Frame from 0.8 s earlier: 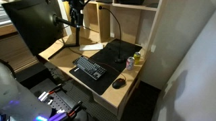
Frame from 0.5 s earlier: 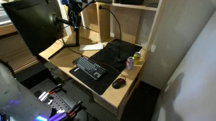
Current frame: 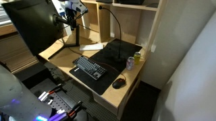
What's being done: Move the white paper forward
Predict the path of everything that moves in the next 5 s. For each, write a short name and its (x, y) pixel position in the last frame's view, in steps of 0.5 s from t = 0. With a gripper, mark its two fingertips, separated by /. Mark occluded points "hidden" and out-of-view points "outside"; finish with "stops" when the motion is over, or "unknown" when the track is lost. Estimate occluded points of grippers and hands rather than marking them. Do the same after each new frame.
white folded paper: (91, 47) (91, 47) (91, 47) (91, 47) (91, 47) (91, 47) (91, 47) (91, 47) (92, 47) (92, 46) (87, 42)
gripper: (73, 30)/(69, 23) (77, 35)/(74, 28) (84, 46)/(83, 39) (85, 46)/(84, 39) (85, 48)/(84, 42) (86, 51)/(86, 44) (86, 50)/(86, 43) (88, 49)/(88, 43) (88, 49)/(88, 45) (89, 49)/(89, 48) (87, 44)/(87, 44)

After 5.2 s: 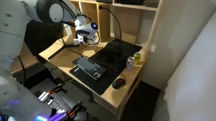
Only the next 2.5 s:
white folded paper: (85, 40) (70, 45) (66, 49) (65, 52) (64, 55) (64, 57)
gripper: (84, 40)/(84, 40) (69, 42)/(69, 42) (64, 46)/(64, 46) (64, 45)/(64, 45) (61, 54)/(61, 54) (63, 60)/(62, 58)

